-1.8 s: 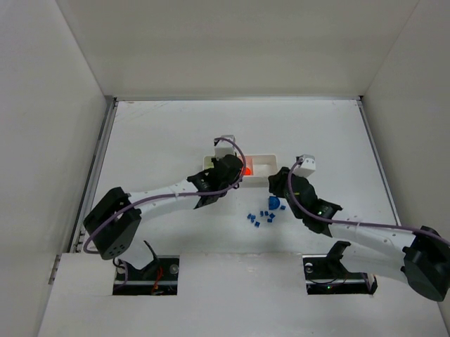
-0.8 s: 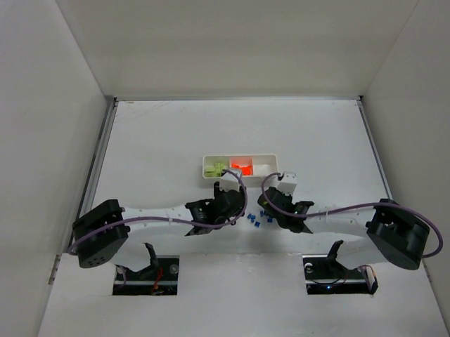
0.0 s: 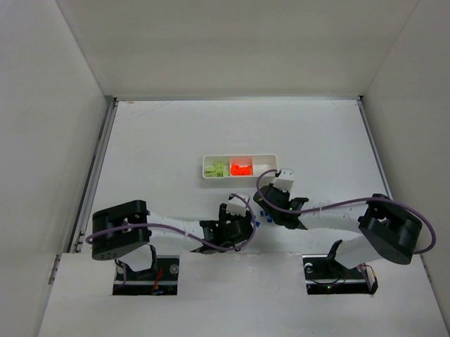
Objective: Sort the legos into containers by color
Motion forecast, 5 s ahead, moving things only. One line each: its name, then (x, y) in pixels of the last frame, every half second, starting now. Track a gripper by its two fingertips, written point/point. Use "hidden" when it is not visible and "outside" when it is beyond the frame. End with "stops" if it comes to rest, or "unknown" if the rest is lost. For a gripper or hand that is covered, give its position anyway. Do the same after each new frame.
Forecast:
robot's left gripper: (233, 218)/(247, 223) (235, 216)/(249, 219) (236, 215)/(249, 219) (234, 216)/(247, 219) (232, 210)/(246, 213) (237, 210)/(250, 213) (242, 213)/(252, 216) (245, 212)/(249, 213) (253, 185)/(256, 186) (262, 162)/(269, 162) (242, 169)/(251, 169)
robot's right gripper: (269, 199)/(272, 200) (268, 192)/(276, 193) (266, 195)/(273, 195) (264, 191)/(268, 191) (265, 171)/(268, 172) (260, 164)/(271, 165) (266, 178)/(274, 178) (265, 184)/(273, 185) (264, 204)/(271, 204) (269, 207)/(275, 207) (263, 211)/(270, 210)

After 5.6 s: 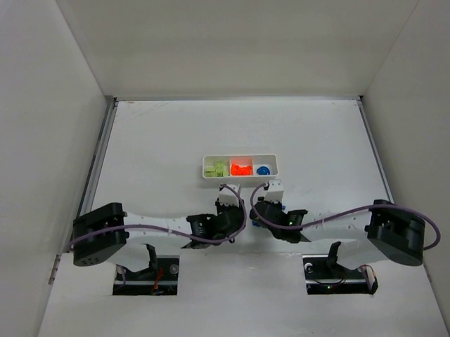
robot's left gripper: (237, 210)/(245, 212) (241, 225)/(250, 228) (245, 224)/(253, 227) (249, 221)/(258, 223) (253, 219)/(257, 220) (253, 203)/(256, 204) (259, 166)/(262, 166) (255, 168)/(264, 168) (242, 180)/(251, 181) stops
robot's right gripper: (259, 212)/(263, 212) (260, 200)/(261, 200) (267, 167)/(269, 167) (262, 168)/(270, 169) (270, 178)/(277, 179) (277, 197)/(286, 199) (279, 200)/(290, 203) (278, 203)/(288, 206) (282, 205)/(290, 209) (282, 203)/(288, 206) (280, 201)/(287, 204)

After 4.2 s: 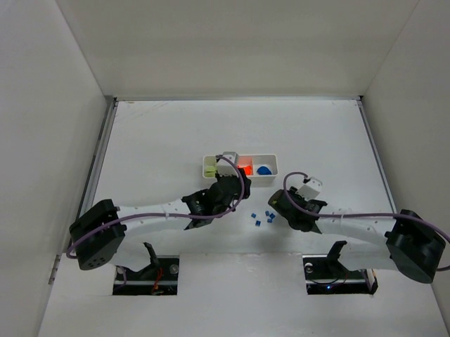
robot's left gripper: (241, 179)/(250, 180) (240, 181)/(249, 181) (240, 181)/(249, 182) (240, 182)/(249, 183) (245, 206)/(254, 208) (247, 229)/(256, 233) (249, 226)/(259, 230) (249, 226)/(259, 229) (251, 225)/(261, 228) (250, 218)/(260, 221) (257, 219)/(265, 222)
robot's right gripper: (284, 204)/(291, 208) (283, 203)/(287, 206) (282, 201)/(286, 203) (279, 195)/(282, 196) (270, 165)/(272, 166) (257, 156)/(267, 159) (260, 161)/(269, 163) (260, 161)/(271, 164) (261, 160)/(271, 162) (270, 183)/(278, 184) (276, 194)/(284, 196)

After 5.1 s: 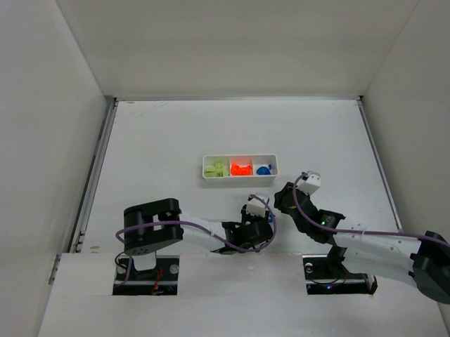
small blue lego: (269, 220) (269, 220) hidden (269, 220) (269, 220) hidden hidden hidden hidden hidden (267, 165)
robot's left gripper: (257, 219)/(265, 222) (254, 220)/(264, 224) (261, 223)/(270, 227) (265, 223)/(269, 225) (252, 187)/(257, 187) (257, 175)/(261, 176) (264, 175)/(269, 175) (263, 171)/(270, 171) (252, 169)/(261, 169) (239, 204)/(250, 206) (241, 214)/(253, 217)
robot's right gripper: (276, 194)/(284, 196) (276, 194)/(284, 197) (276, 194)/(285, 197) (280, 199)/(287, 201) (269, 215)/(278, 216) (265, 218)/(271, 219) (266, 218)/(269, 218) (268, 216)/(270, 216) (279, 189)/(282, 189) (269, 165)/(272, 166) (267, 163)/(274, 164)

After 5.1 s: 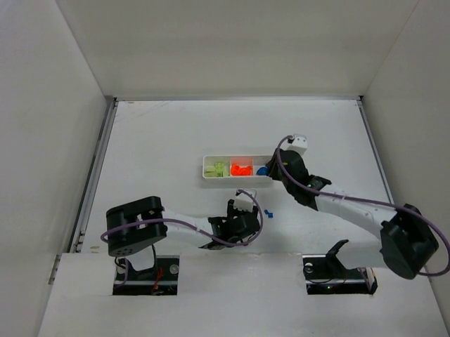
small blue lego: (270, 215) (270, 215) hidden hidden hidden hidden hidden hidden (257, 173) stops
robot's left gripper: (241, 214)/(253, 217) (250, 212)/(259, 215) (251, 213)/(256, 214) (244, 186)/(249, 186) (248, 175)/(253, 175) (255, 172)/(260, 172) (256, 169)/(266, 169) (227, 173)/(237, 173) (205, 178)/(215, 177) (205, 178)/(215, 177) (190, 175)/(199, 172)
robot's right gripper: (268, 163)/(275, 165) (272, 189)/(277, 190) (267, 208)/(275, 209) (269, 214)/(277, 215) (267, 215)/(271, 215) (269, 215)/(271, 215) (277, 202)/(280, 202) (269, 168)/(272, 168) (261, 185)/(268, 185) (262, 210)/(268, 209) (262, 207)/(264, 207)

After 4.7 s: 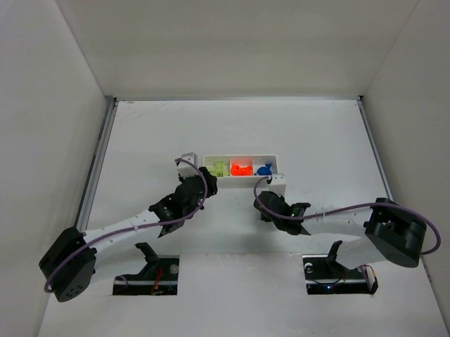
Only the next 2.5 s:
robot's left gripper: (205, 178)/(215, 177) (184, 174)/(193, 170) (164, 176)/(174, 170) (161, 180)/(171, 173) (160, 184)/(171, 175) (164, 187)/(175, 179)
robot's right gripper: (262, 209)/(266, 208) (261, 199)/(262, 199) (266, 160)/(268, 160) (277, 157)/(291, 160) (301, 175)/(314, 182) (300, 175)/(313, 183)

